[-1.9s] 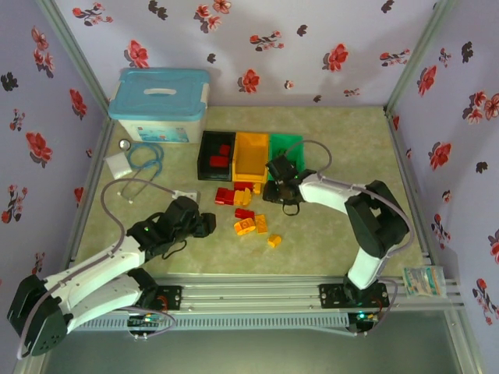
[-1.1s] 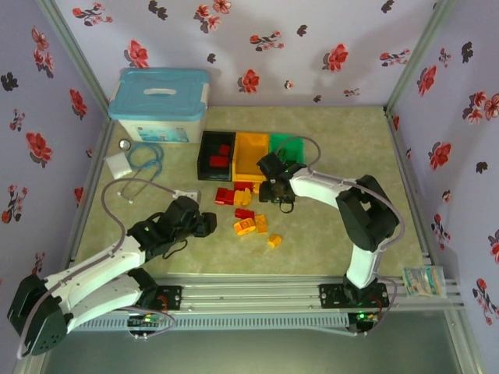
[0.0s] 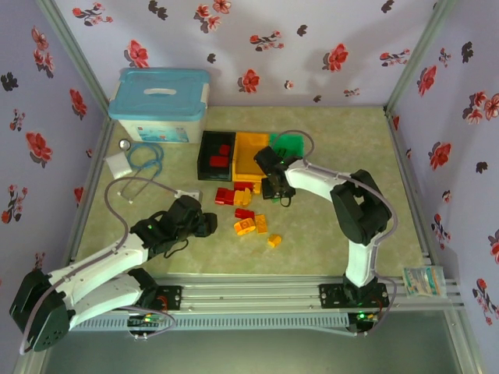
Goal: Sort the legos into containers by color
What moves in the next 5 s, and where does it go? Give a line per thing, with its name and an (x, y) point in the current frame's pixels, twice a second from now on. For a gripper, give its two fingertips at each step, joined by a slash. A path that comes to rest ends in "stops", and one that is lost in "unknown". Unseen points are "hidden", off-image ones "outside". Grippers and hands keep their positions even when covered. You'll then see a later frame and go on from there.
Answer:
green lego brick: (275, 199) (275, 200) (276, 203) (274, 203) (278, 182) (280, 170) (280, 163) stops
robot's left gripper: (197, 218)/(213, 218) (196, 217)/(212, 217) (196, 217)/(213, 217) (196, 216)/(213, 217) (196, 217)/(213, 217) (195, 217)/(212, 217) (196, 210)/(215, 210) (201, 202)/(219, 202) (205, 194)/(223, 195) (208, 195)/(225, 195) (212, 194)/(229, 195)
robot's right gripper: (270, 194)/(283, 193) (270, 195)/(277, 194) (271, 199)/(283, 197) (270, 202)/(279, 200) (273, 183)/(281, 182) (277, 153)/(300, 154) (277, 176)/(300, 177) (284, 192)/(306, 194) (286, 194)/(308, 198) (289, 197)/(311, 201) (289, 198)/(311, 201)

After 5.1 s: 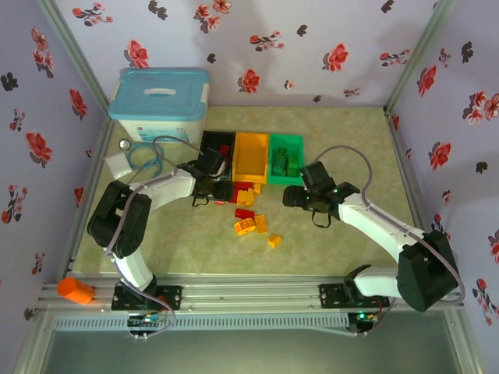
robot's left gripper: (212, 194)/(229, 195) (213, 192)/(228, 192) (207, 198)/(223, 198) (209, 199)/(217, 200) (209, 177)/(217, 177) (203, 152)/(217, 151) (209, 177)/(228, 179) (216, 194)/(235, 194) (221, 194)/(238, 193) (221, 199)/(231, 198) (216, 184)/(224, 184)
robot's right gripper: (289, 198)/(311, 201) (290, 199)/(311, 203) (290, 199)/(311, 203) (290, 199)/(311, 203) (290, 201)/(310, 204) (291, 201)/(311, 205) (290, 202)/(310, 206) (287, 205)/(307, 208) stops

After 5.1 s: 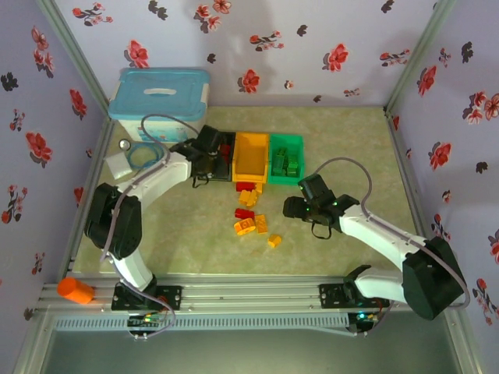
long red lego brick: (244, 213) (244, 213) (244, 213) (244, 213) (244, 213) (244, 213) hidden hidden (213, 160) hidden (213, 160)
robot's left gripper: (212, 171)/(221, 170) (203, 152)/(223, 151) (208, 176)/(229, 178) (224, 205)/(249, 210) (233, 208)/(253, 212) (235, 211)/(255, 216) (234, 209)/(250, 213) (205, 172)/(222, 171) (201, 152)/(222, 150) (208, 160)/(230, 161) (228, 208)/(248, 217)

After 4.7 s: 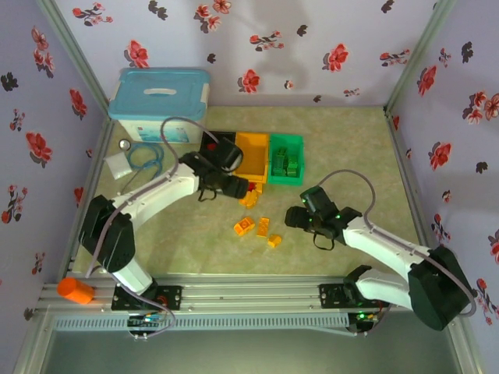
large yellow lego brick: (244, 226) (244, 226) (244, 226) hidden hidden (250, 157) stops
robot's left gripper: (218, 184)/(241, 189) (232, 212)/(250, 221) (237, 224)/(250, 231) (242, 216)/(249, 220) (243, 159)/(251, 161) (237, 142)/(258, 147) (223, 153)/(245, 160) (206, 178)/(228, 182) (198, 182)/(220, 185) (191, 195)/(211, 197) (185, 218)/(204, 218)
robot's right gripper: (291, 218)/(310, 222) (288, 216)/(307, 220) (288, 215)/(307, 219) (288, 215)/(306, 219) (288, 215)/(305, 219) (289, 218)/(306, 223) (281, 227)/(298, 231) (273, 239)/(290, 240) (274, 239)/(286, 240) (260, 216)/(268, 216) (253, 164)/(261, 164)

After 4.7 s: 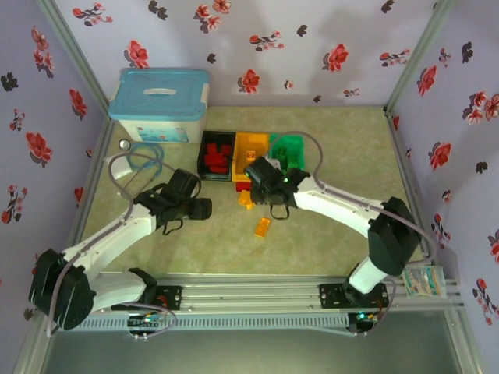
yellow lego brick: (244, 197) (244, 197) (244, 197) (244, 197) hidden (241, 199) (229, 204) (229, 205) (229, 200) hidden (243, 168)
robot's left gripper: (187, 206)/(206, 207) (187, 217)/(206, 217) (194, 212)/(213, 212) (221, 201)/(238, 204) (232, 194)/(245, 196) (234, 193)/(245, 194) (215, 202)/(231, 203) (218, 200)/(234, 200) (222, 202)/(230, 202) (235, 169)/(244, 169) (237, 152)/(252, 153)
robot's right gripper: (258, 194)/(266, 194) (252, 153)/(266, 153) (260, 167)/(282, 166) (279, 195)/(297, 196) (286, 205)/(303, 207) (286, 205)/(302, 208) (285, 205)/(301, 208) (283, 205)/(298, 208) (283, 206)/(299, 209) (284, 209)/(299, 212) (286, 214)/(302, 218)

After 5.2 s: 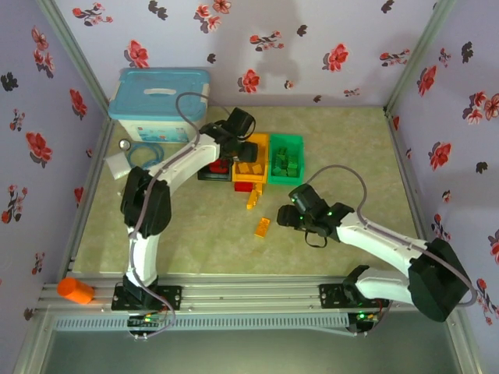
flat yellow lego brick: (263, 228) (261, 228) (259, 228) (257, 223) (252, 175) (252, 159) stops
robot's left gripper: (233, 153)/(251, 155) (213, 174)/(229, 175) (192, 195)/(208, 195) (188, 202)/(203, 201) (185, 218)/(199, 217) (189, 221)/(203, 221) (210, 210)/(225, 211) (231, 200)/(247, 203) (242, 196)/(256, 200) (247, 200)/(258, 203) (247, 200)/(253, 202)
robot's right gripper: (283, 217)/(299, 220) (260, 221)/(276, 222) (251, 226)/(264, 226) (252, 220)/(260, 219) (247, 170)/(255, 170) (243, 146)/(265, 146) (255, 168)/(278, 168) (279, 184)/(302, 186) (294, 199)/(316, 202) (299, 201)/(320, 205) (300, 203)/(320, 207)

